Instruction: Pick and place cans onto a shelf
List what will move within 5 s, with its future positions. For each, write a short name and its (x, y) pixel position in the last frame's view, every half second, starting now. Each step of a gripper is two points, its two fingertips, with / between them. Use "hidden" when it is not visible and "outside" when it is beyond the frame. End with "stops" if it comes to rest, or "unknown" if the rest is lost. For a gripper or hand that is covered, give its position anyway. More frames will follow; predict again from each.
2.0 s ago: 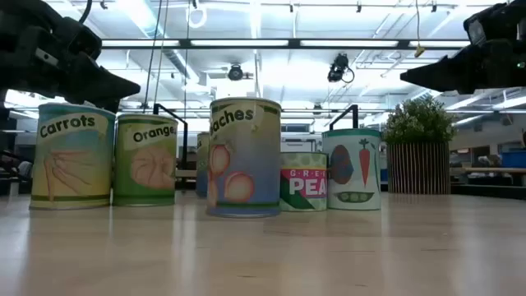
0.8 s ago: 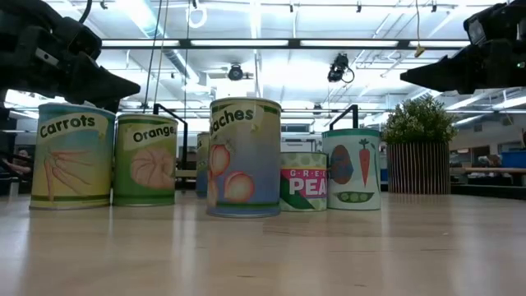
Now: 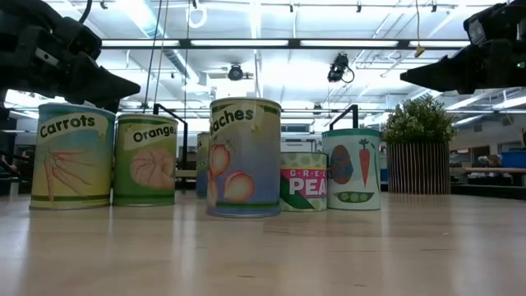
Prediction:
robot's left gripper: (139, 92)/(138, 91) (139, 92)/(138, 91) (143, 68)/(142, 66) (143, 60)/(142, 58) (151, 67)/(151, 65) (161, 71)/(159, 65) (166, 67)/(161, 49) (156, 61)/(151, 39) (42, 64)/(29, 40) outside (26, 133)/outside
robot's right gripper: (406, 74)/(400, 77) (406, 74)/(400, 77) (406, 74)/(400, 77) (406, 66)/(400, 70) (405, 39)/(408, 51) (413, 15)/(412, 31) (406, 22)/(403, 36) (399, 27)/(395, 42) stops

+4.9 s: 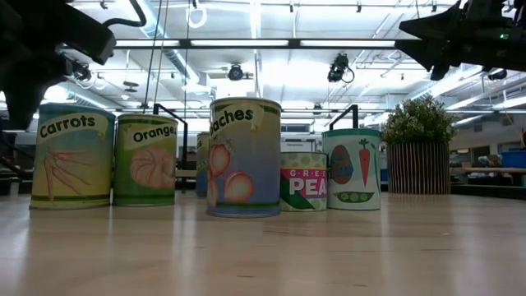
carrots can: (72, 156) (72, 156) (75, 156) (99, 131) (124, 105) (149, 80) hidden hidden hidden hidden hidden
robot's left gripper: (21, 130)/outside (51, 139)/(15, 137) (70, 150)/(45, 147) (81, 149)/(61, 145) (66, 120)/(43, 108) (150, 78)/(147, 72) (208, 105)/(214, 103) (221, 127)/(227, 124) (208, 139)/(212, 136) (203, 145)/(207, 146) (211, 140)/(211, 143)

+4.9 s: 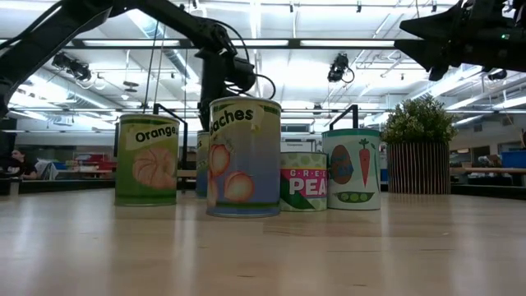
robot's left gripper: (210, 141)/(212, 143) (223, 139)/(223, 143) (228, 135)/(227, 142) (228, 126)/(229, 139) (226, 129)/(226, 139) (221, 128)/(221, 138) (240, 123)/(239, 121) (209, 98)/(203, 87) (165, 86)/(149, 78) (73, 124)/(57, 121) (96, 160)/(84, 157)

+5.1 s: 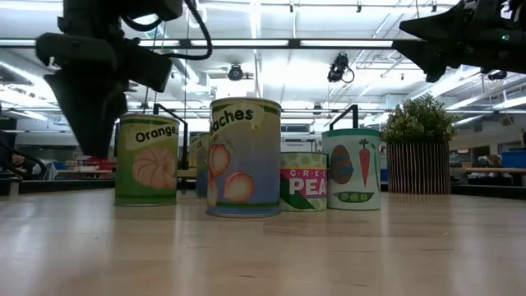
green oranges can: (147, 160) (155, 160) (156, 160) (156, 160) (156, 160) (160, 160) (167, 160) stops
robot's left gripper: (103, 160)/(93, 157) (138, 157)/(137, 152) (126, 159)/(121, 149) (126, 159)/(122, 149) (126, 159)/(122, 149) (128, 159)/(124, 148) (135, 157)/(133, 144) (126, 159)/(127, 146) (116, 160)/(121, 149) (118, 160)/(123, 149) (121, 160)/(123, 148)

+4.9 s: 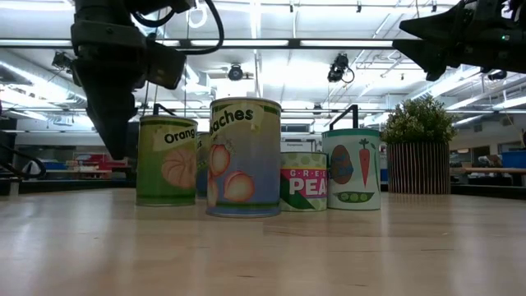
green oranges can: (167, 160) (168, 161) (169, 161) (170, 161) (165, 160) (155, 147) (192, 106) (206, 132) (204, 146) (201, 147) (198, 147)
robot's left gripper: (118, 160)/(119, 147) (146, 156)/(155, 148) (165, 151)/(177, 140) (171, 148)/(183, 139) (169, 158)/(182, 152) (146, 139)/(153, 135) (190, 102)/(201, 101) (203, 127)/(215, 128) (202, 143)/(215, 144) (200, 142)/(210, 146) (208, 125)/(215, 133)

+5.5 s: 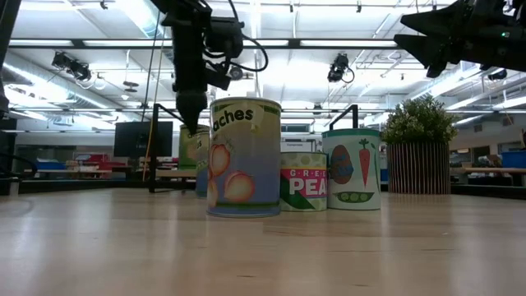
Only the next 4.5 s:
peaches can: (244, 157) (244, 157) (244, 157) (244, 157) (244, 157) (244, 157) (245, 157) (251, 155) (254, 138) (286, 77)
robot's left gripper: (193, 119)/(194, 133) (193, 112)/(189, 129) (209, 114)/(210, 129) (242, 120)/(243, 110) (249, 100)/(241, 74) (203, 112)/(180, 89) (234, 139)/(196, 147) (256, 134)/(226, 130) (257, 121)/(241, 106) (276, 71)/(286, 57)

